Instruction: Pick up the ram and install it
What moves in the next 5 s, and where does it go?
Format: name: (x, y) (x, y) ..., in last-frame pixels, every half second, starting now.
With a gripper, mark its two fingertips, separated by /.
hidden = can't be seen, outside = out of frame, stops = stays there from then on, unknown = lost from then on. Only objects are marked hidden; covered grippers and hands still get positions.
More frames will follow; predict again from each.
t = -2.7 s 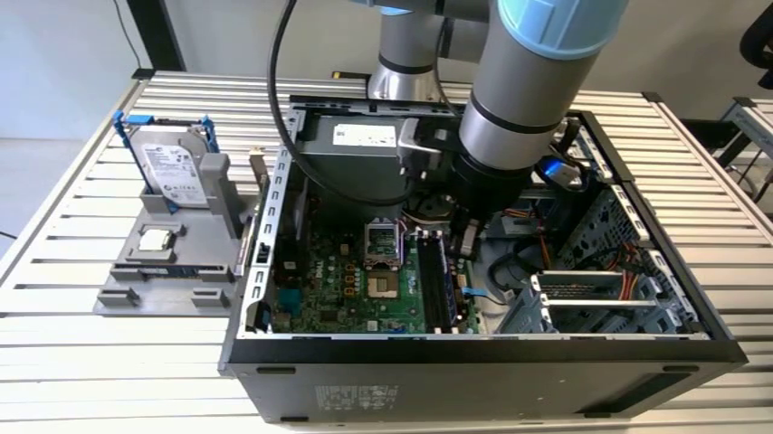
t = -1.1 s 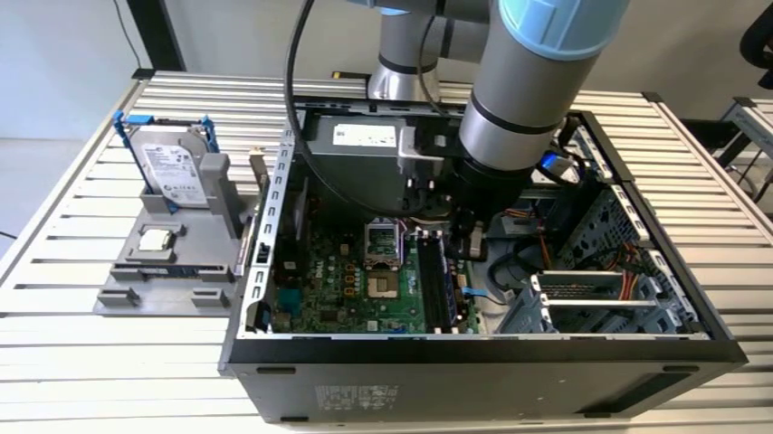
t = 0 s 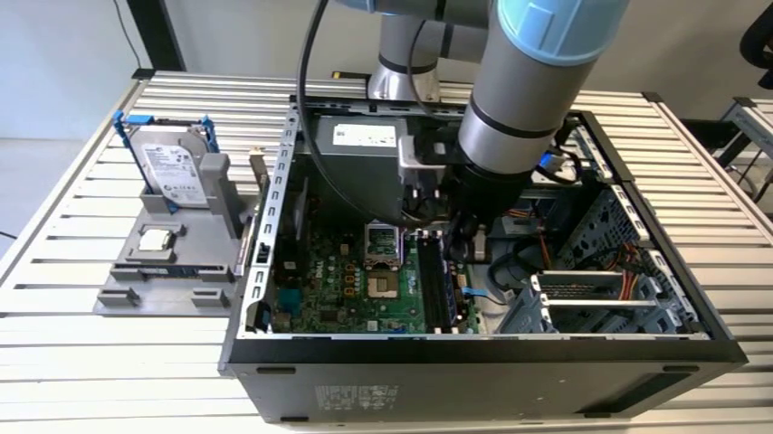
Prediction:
gripper: (451, 256)/(451, 256) (451, 259)/(451, 259) (451, 259)/(451, 259) (451, 264)/(451, 264) (451, 268)/(451, 268) (450, 272)/(450, 272) (448, 276)/(448, 276) (449, 273)/(449, 273) (453, 263)/(453, 263) (457, 252)/(457, 252) (461, 240)/(461, 240)

